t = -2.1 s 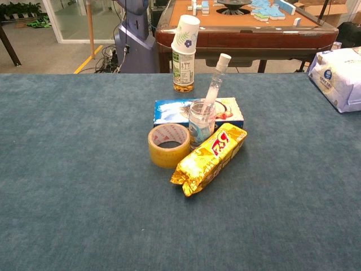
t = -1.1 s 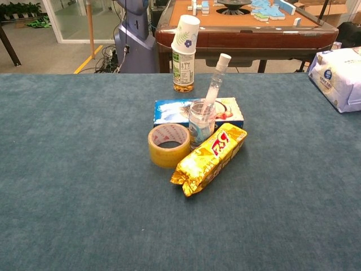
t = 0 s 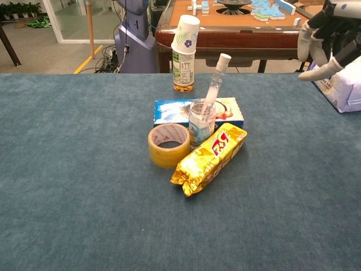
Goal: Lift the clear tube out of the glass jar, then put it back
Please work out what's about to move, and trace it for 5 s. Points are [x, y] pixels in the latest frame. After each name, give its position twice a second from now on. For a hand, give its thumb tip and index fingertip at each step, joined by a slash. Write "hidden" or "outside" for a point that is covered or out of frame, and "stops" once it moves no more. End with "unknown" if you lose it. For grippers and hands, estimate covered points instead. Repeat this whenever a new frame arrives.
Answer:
clear tube with white cap: [210, 99] [210, 99] [210, 99] [210, 99] [208, 98] [205, 98] [202, 97] stops
five-fingered robot hand: [300, 77]/[302, 59] [280, 59]/[267, 86] [261, 61]/[248, 88] [247, 58]/[234, 85] [239, 54]/[228, 81] [233, 48]/[221, 75] [225, 43]/[213, 70] [230, 39]/[221, 60] [243, 41]/[238, 52] [237, 56]/[234, 55] [216, 75]/[218, 53]

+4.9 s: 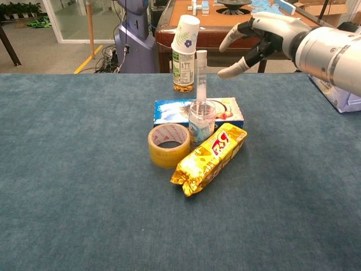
clear tube with white cap: [201, 97] [201, 97] [201, 97] [201, 97] [201, 97] [202, 95] [202, 90] [203, 63] [228, 38] [279, 40] [285, 42]
five-fingered robot hand: [219, 74]/[221, 50] [204, 80]/[208, 63] [205, 73]/[208, 67] [202, 79]/[204, 73] [199, 79]/[202, 72] [200, 76]/[202, 70] [201, 71]/[203, 64] [202, 41]/[204, 36] [229, 8]/[227, 3] [281, 16]/[278, 12] [294, 14]/[289, 10]

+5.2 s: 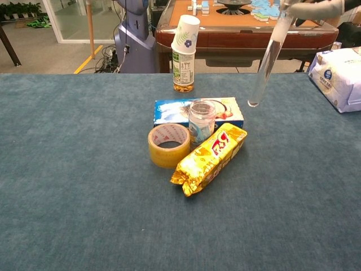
clear tube with white cap: [275, 43] [276, 51] [276, 53] [292, 56] [290, 55] [302, 59] [298, 55] [284, 50] [298, 58] [263, 39] [227, 31]
five-fingered robot hand: [289, 10]/[283, 7] [291, 22]/[283, 18] [292, 25]/[283, 20] [303, 33]/[294, 27] [304, 29]/[295, 24] [309, 42]/[300, 35] [309, 34]/[300, 28] [300, 23]/[292, 18] [307, 39]/[299, 32] [277, 9]/[271, 7] [237, 0]/[234, 0]

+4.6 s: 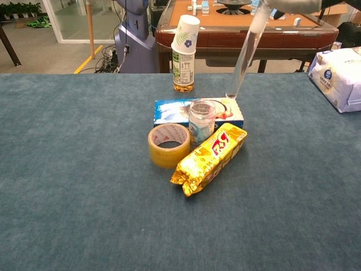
clear tube with white cap: [253, 33] [220, 31] [207, 45] [208, 61] [209, 78] [208, 94] [212, 102] stops
five-fingered robot hand: [269, 1]/[263, 0] [229, 0]/[226, 0] [212, 16]/[211, 12] [211, 40]/[209, 32] [211, 61]/[209, 52] [210, 76]/[208, 66] [212, 82]/[212, 73] [223, 66]/[228, 59] [276, 51]/[282, 41] outside outside

